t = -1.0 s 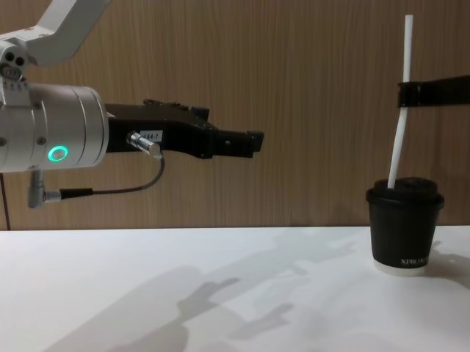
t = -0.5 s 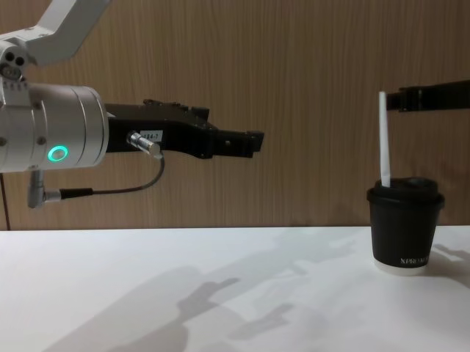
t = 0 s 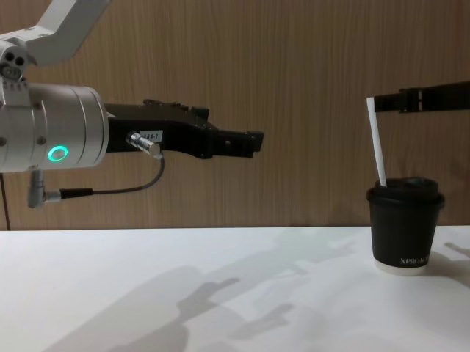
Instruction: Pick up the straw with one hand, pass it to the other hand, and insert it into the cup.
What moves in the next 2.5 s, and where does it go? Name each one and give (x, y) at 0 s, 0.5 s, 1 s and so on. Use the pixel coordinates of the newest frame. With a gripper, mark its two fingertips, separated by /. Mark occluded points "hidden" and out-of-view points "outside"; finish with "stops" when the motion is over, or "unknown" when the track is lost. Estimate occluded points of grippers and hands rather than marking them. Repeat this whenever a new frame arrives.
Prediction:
left gripper: (250, 145)/(261, 142) (263, 126)/(273, 122) (276, 107)/(285, 103) (288, 96)/(296, 92) (299, 96)/(307, 93) (310, 97)/(317, 94)
right gripper: (404, 100)/(375, 104) (409, 96)/(377, 99) (415, 92)/(378, 93) (414, 88)/(375, 89) (405, 84)/(364, 85) (396, 81)/(352, 81)

